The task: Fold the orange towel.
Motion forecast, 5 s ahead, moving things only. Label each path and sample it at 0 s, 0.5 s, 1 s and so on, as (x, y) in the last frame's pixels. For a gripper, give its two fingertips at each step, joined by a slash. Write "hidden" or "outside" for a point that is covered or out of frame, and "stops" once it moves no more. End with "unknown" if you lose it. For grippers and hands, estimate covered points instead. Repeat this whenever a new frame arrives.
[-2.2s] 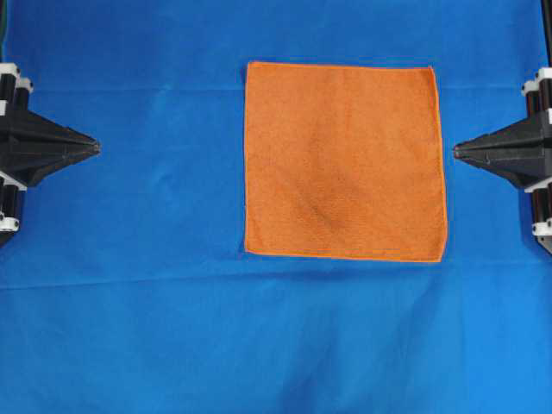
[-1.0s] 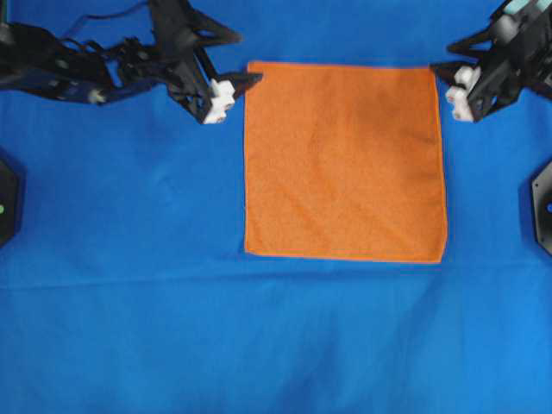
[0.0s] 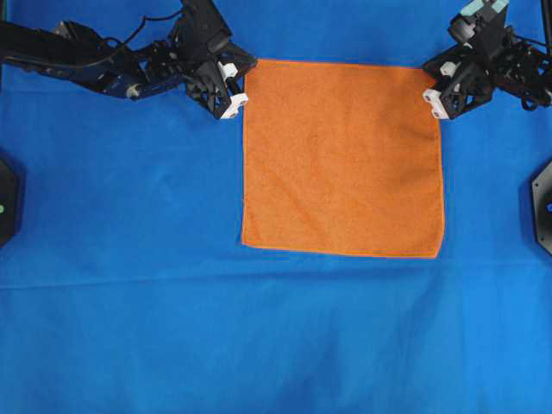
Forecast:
orange towel: (342, 159) (344, 156) (344, 168) (344, 186) (343, 202) (343, 208) (342, 209) (342, 209) (342, 210) (343, 209) (348, 197)
robot's left gripper: (256, 61)/(257, 64) (262, 58)/(263, 62) (264, 75)/(265, 78) (259, 152)/(260, 156) (249, 238)/(249, 243) (253, 232)/(253, 236) (255, 197)/(256, 235) (263, 158)/(265, 197) (254, 146)/(260, 183) (259, 162)/(261, 183) (259, 175)/(260, 179)
robot's right gripper: (421, 71)/(431, 61) (426, 59)/(436, 49) (423, 72)/(432, 61) (430, 148)/(437, 136) (436, 229)/(439, 216) (429, 237)/(432, 224) (425, 251)/(433, 207) (432, 191)/(448, 149) (427, 190)/(446, 151) (431, 179)/(438, 164) (430, 176)/(436, 162)

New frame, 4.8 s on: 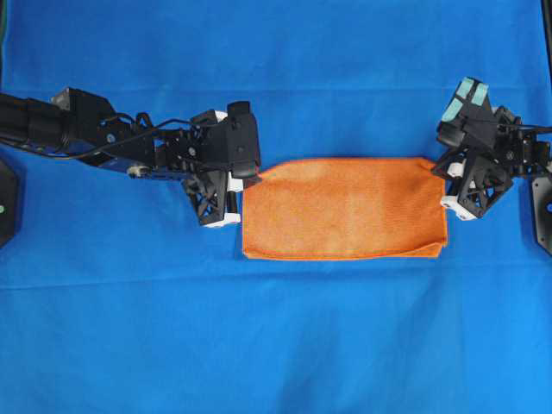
orange towel: (345, 209) (353, 179) (359, 158) (362, 160) (365, 150) (371, 149) (399, 156) (378, 164) (348, 169) (330, 177) (324, 182)
robot's left gripper: (259, 177)/(260, 181) (262, 155)/(262, 160) (262, 148)/(262, 153) (296, 204)/(296, 209) (364, 241)/(363, 246) (382, 242)/(382, 247) (436, 250)/(436, 256) (360, 257)/(359, 261) (305, 261)/(305, 265) (306, 261)/(304, 278) (287, 241)/(283, 282)
robot's right gripper: (431, 178)/(437, 164) (435, 159)/(443, 144) (461, 141)/(468, 125) (435, 104)/(444, 89) (374, 44)/(384, 29) (361, 38)/(371, 22) (414, 41)/(425, 26) (346, 63)/(355, 49) (309, 71)/(317, 56) (302, 91)/(315, 64) (306, 90)/(324, 48)

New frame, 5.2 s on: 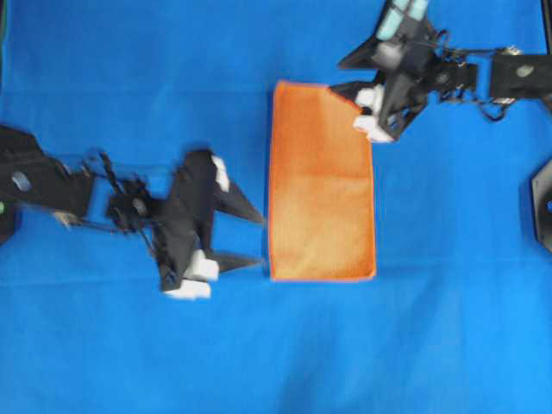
orange towel: (322, 183) (322, 183) (322, 183) (322, 183) (322, 182) (322, 180) (322, 180) (317, 162) (316, 149) (317, 165) (317, 184)
robot's left gripper: (263, 223)/(258, 266) (203, 154)/(203, 196) (204, 144)/(205, 186) (247, 83)/(262, 136) (276, 70)/(296, 113) (284, 86)/(292, 102) (288, 94)/(290, 98) (285, 68)/(287, 72) (285, 54)/(287, 59) (288, 108)/(289, 113) (281, 178)/(281, 184)
robot's right gripper: (326, 102)/(343, 58) (387, 169)/(394, 121) (391, 172)/(396, 124) (378, 117)/(398, 72) (353, 113)/(376, 76) (351, 109)/(366, 84) (353, 105)/(360, 93) (354, 79)/(362, 67) (352, 61)/(360, 48) (357, 112)/(363, 97) (355, 173)/(359, 157)

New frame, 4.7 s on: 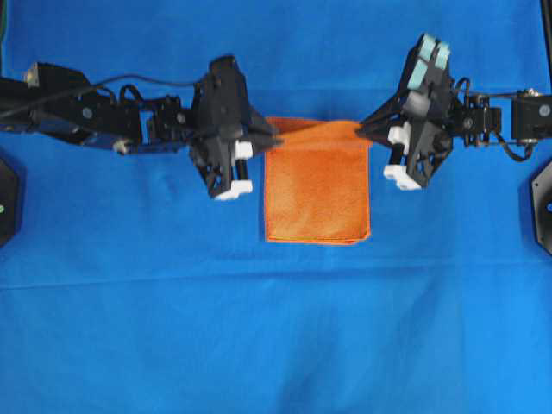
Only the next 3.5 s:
orange towel: (317, 177) (317, 190) stops
robot's left gripper: (282, 139)/(282, 144) (279, 188)/(279, 193) (280, 210)/(280, 215) (280, 192)/(280, 233) (248, 172)/(246, 220) (160, 153)/(156, 205) (95, 151)/(90, 203) (90, 151)/(85, 202)
robot's right gripper: (355, 140)/(360, 124) (355, 189)/(358, 173) (355, 208)/(357, 192) (347, 234)/(353, 189) (377, 214)/(382, 164) (455, 191)/(459, 136) (470, 204)/(470, 150) (469, 203)/(470, 150)

